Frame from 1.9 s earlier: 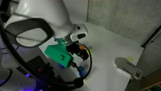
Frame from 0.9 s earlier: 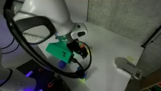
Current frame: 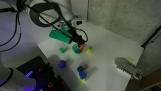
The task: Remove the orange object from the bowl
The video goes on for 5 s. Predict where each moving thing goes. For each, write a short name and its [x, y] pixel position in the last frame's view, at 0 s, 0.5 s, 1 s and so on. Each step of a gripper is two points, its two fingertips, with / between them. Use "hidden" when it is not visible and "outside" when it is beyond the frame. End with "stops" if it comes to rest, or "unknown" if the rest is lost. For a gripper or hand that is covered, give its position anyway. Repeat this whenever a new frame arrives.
gripper: [79, 47]/[70, 44] [76, 45]/[68, 41] [75, 47]/[68, 43] [77, 47]/[71, 42] [80, 46]/[74, 43] [82, 48]/[77, 44] [84, 48]/[79, 45] [85, 49]/[80, 45] [86, 47]/[81, 44] [85, 48]/[81, 45] [84, 48]/[82, 47]

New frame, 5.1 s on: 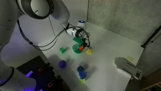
orange toy: [81, 48] [82, 46] [83, 45] [87, 47] [90, 52] [88, 58] [84, 63] [83, 66] [82, 65] [83, 62] [85, 59]
gripper: [84, 48]/[82, 47] [84, 46]/[82, 45] [85, 44]/[84, 43] [89, 46]/[87, 45] [93, 52]/[91, 51] [91, 59]/[89, 57] [87, 62]/[85, 61] [86, 65]/[84, 64] [85, 64]/[83, 63] [86, 60]/[84, 60] [87, 58]/[85, 57]

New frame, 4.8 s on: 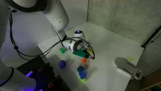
gripper: [86, 59]/[85, 58] [89, 57]/[87, 56] [89, 58]/[86, 58] [88, 58]/[82, 56] [88, 56]/[81, 53] [86, 53]/[80, 50] [84, 50]/[77, 47] [81, 46]/[74, 41] [79, 35]/[72, 30] [79, 29]/[71, 25] [79, 29]/[71, 24]

